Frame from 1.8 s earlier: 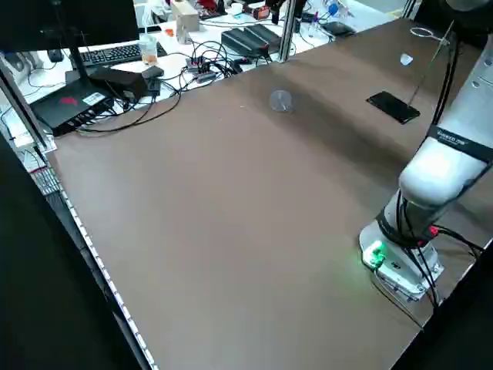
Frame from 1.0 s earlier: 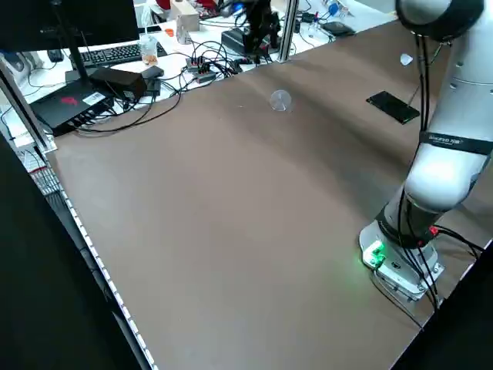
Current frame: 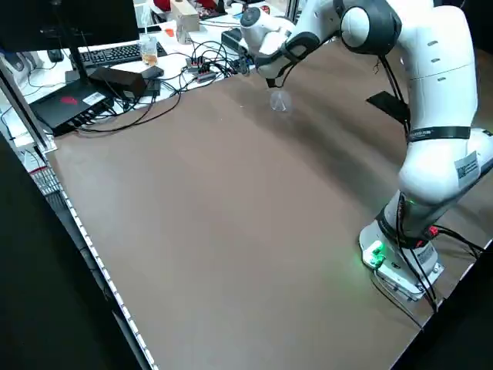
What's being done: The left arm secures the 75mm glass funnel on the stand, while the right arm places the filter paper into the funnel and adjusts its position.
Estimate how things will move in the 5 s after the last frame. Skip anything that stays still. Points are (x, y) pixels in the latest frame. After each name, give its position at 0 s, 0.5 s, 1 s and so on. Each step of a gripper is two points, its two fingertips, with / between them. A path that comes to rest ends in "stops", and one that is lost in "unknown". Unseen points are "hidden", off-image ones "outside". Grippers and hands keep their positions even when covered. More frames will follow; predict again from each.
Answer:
clear glass funnel: (281, 101) (281, 101) (282, 102) (280, 98) (281, 88) (285, 76) (296, 63) (312, 50) (322, 50) (325, 54) (325, 58)
left gripper: (266, 83)/(283, 71) (275, 92)/(286, 79) (276, 95)/(284, 84) (276, 94)/(281, 87) (278, 83)/(283, 79) (281, 69)/(286, 67) (292, 53)/(297, 52) (307, 37)/(311, 36) (318, 38)/(323, 37) (323, 43)/(328, 42) (324, 47)/(329, 46)

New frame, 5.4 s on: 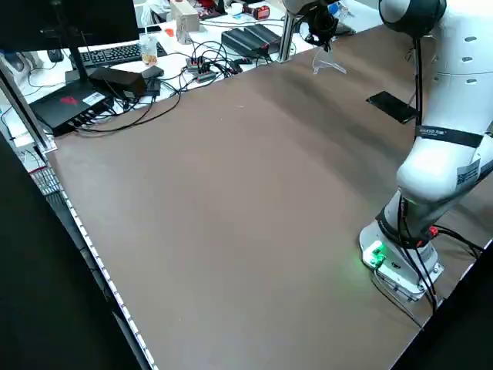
clear glass funnel: (324, 62) (325, 58) (329, 52) (353, 35) (376, 19) (395, 5) hidden hidden hidden hidden (421, 9)

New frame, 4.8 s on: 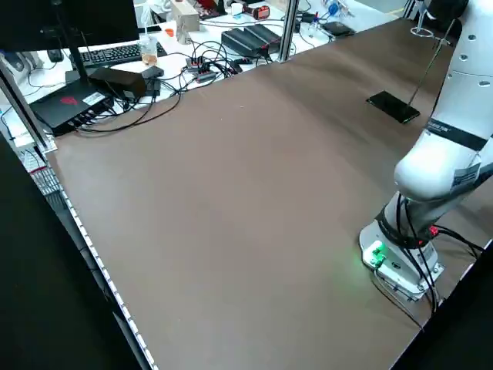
clear glass funnel: (422, 7) (420, 12) (419, 18) (418, 23) (419, 29) (419, 34) stops
left gripper: outside outside outside (415, 15)/(420, 13) (415, 20)/(421, 18) (416, 26)/(422, 23) (406, 28)/(415, 27) (383, 25)/(398, 27) (359, 22)/(381, 28) (336, 24)/(361, 30) (314, 29)/(340, 33)

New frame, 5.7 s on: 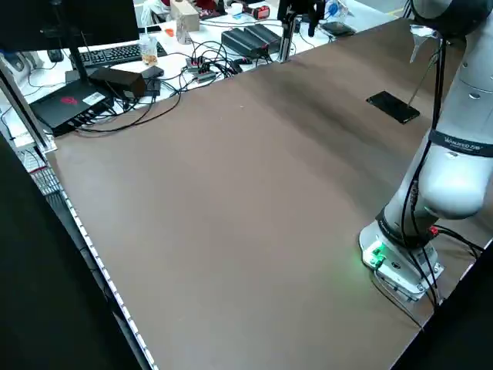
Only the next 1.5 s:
left gripper: (286, 37)/(311, 36) (287, 29)/(311, 27) (287, 21)/(310, 18) (288, 13)/(310, 10)

